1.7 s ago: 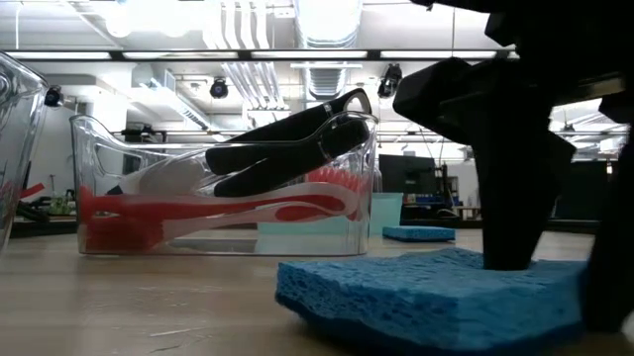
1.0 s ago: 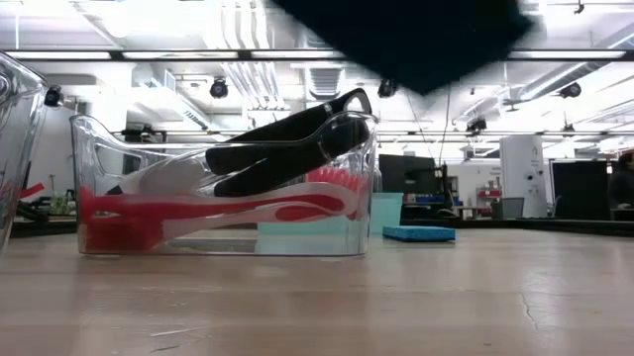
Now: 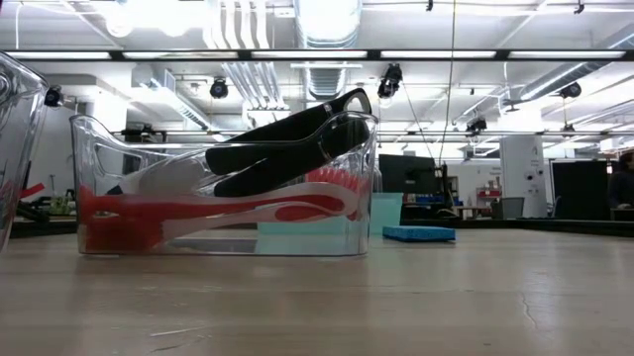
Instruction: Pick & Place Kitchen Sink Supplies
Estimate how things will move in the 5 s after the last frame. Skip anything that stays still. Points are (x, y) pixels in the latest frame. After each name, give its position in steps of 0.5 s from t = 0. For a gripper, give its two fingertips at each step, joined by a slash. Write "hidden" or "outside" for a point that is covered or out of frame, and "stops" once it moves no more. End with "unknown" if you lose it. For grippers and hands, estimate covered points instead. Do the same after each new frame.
robot's right gripper: outside outside outside outside outside (425, 62)/(416, 71) (466, 192)/(463, 191) (449, 196)/(457, 197) (426, 206)/(444, 209) (423, 226)/(440, 229) (418, 235)/(425, 236)

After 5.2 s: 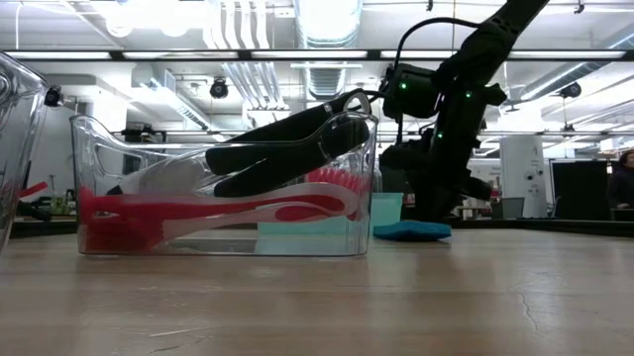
blue sponge: (412, 230) (405, 193) (381, 80) (335, 17) (279, 10) (281, 3) (285, 1) hidden hidden hidden hidden
robot's right gripper: (421, 235)/(421, 235) (409, 193)/(409, 193) (392, 82)/(392, 82) outside outside outside outside outside outside outside outside

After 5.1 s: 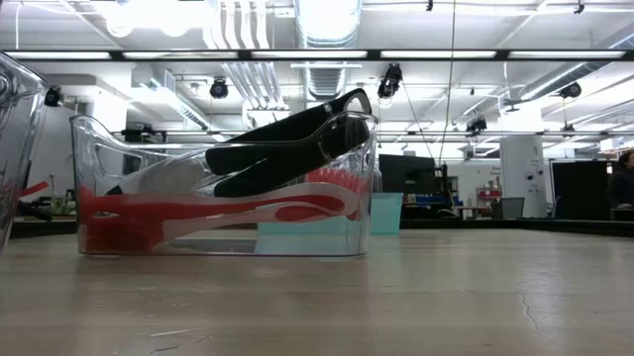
robot's left gripper: outside outside outside (182, 49)/(182, 49) (145, 43)/(145, 43) (132, 59)/(132, 59) (133, 76)/(133, 76) stops
robot's right gripper: outside outside (269, 15)/(269, 15) (302, 37)/(302, 37) (392, 37)/(392, 37) (452, 54)/(452, 54) (488, 48)/(488, 49) (515, 59)/(515, 59) (514, 75)/(514, 76) stops

